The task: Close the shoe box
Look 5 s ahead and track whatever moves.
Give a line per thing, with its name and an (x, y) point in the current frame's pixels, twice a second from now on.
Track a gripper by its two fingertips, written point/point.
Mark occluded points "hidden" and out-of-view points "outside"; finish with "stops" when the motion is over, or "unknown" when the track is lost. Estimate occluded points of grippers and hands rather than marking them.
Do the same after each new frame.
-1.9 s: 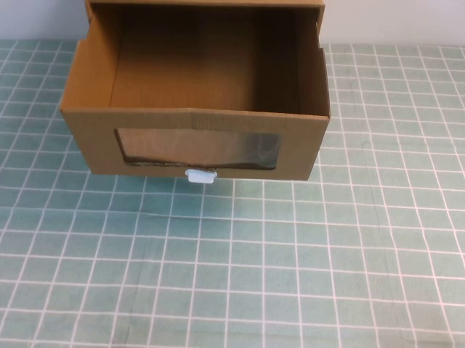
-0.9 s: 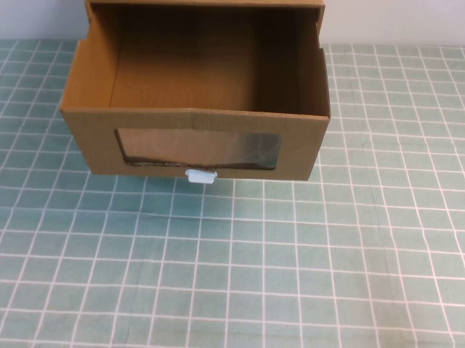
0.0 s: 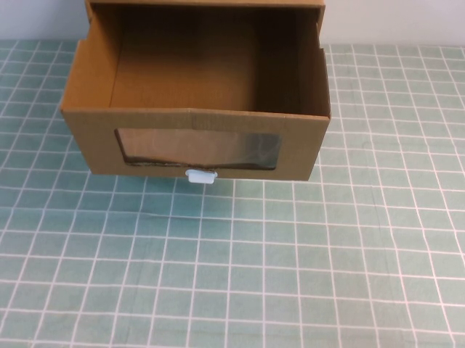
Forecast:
brown cardboard shoe box drawer: (198, 93) (198, 93) (198, 93) (198, 93) (198, 93) (198, 93) (198, 94) (199, 94) (200, 91) (202, 86) (205, 68)
right gripper: outside outside outside outside outside (251, 241)/(253, 231) (217, 247)/(219, 240) (182, 254)/(185, 248) (171, 197)/(174, 191) (182, 184)/(184, 178) (186, 141)/(188, 134)

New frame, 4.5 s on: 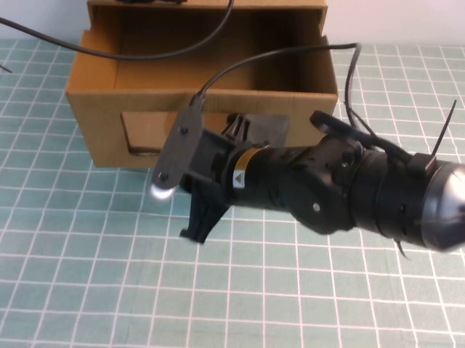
brown cardboard shoe box drawer: (202, 86) (205, 68) (207, 65) (208, 62) (206, 56) (206, 55) (206, 55) (207, 52) stops
left gripper: (182, 1)/(182, 0) (183, 2)/(183, 0) (187, 12)/(189, 6) (190, 18)/(193, 9) (187, 11)/(190, 3) outside outside outside outside outside outside
right gripper: (182, 184)/(184, 178) (186, 141)/(188, 134) (186, 124)/(188, 118) (178, 111)/(180, 105) (152, 110)/(154, 103) (176, 92)/(178, 85) (199, 77)/(201, 70) (220, 72)/(222, 65) (245, 70)/(247, 64) (324, 30)/(325, 23) outside

